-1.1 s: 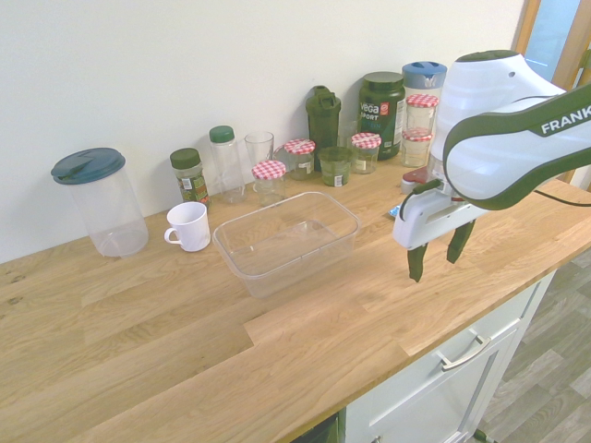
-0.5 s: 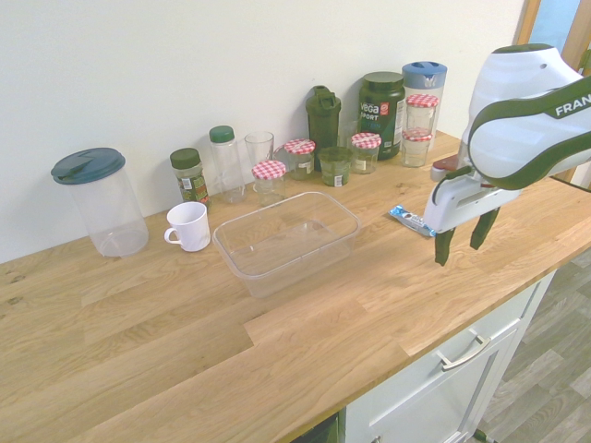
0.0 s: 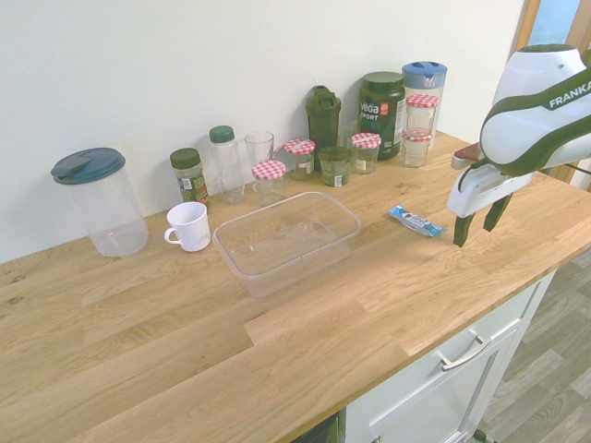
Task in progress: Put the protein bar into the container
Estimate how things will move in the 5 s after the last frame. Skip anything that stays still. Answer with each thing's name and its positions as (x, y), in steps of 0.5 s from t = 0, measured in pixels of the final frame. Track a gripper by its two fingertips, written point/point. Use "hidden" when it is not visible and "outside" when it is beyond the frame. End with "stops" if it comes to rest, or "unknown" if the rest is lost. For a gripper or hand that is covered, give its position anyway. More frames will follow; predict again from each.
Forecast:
blue wrapped protein bar: (416, 221) (416, 221) (416, 221) (416, 221) (416, 221) (417, 221) (419, 218) (419, 198) (391, 190) (344, 207) (308, 228)
robot gripper: (459, 246)/(488, 230) (438, 238)/(465, 221) (422, 235)/(448, 218) (413, 235)/(438, 218) (410, 234)/(430, 220) (413, 231)/(426, 221) (417, 226)/(427, 218) (416, 206)/(427, 198) (388, 197)/(399, 188) (340, 214)/(351, 204) (305, 235)/(315, 225)

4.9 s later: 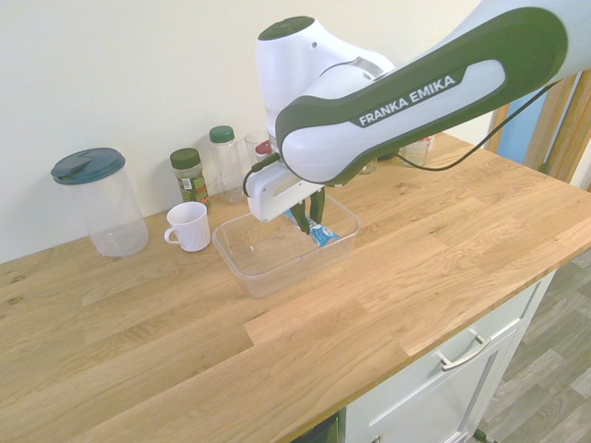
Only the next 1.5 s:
blue wrapped protein bar: (310, 226) (292, 238) (295, 244) (298, 248)
robot gripper: (307, 234)/(317, 223) (291, 246)/(300, 236) (294, 253)/(303, 244) (296, 257)/(306, 248)

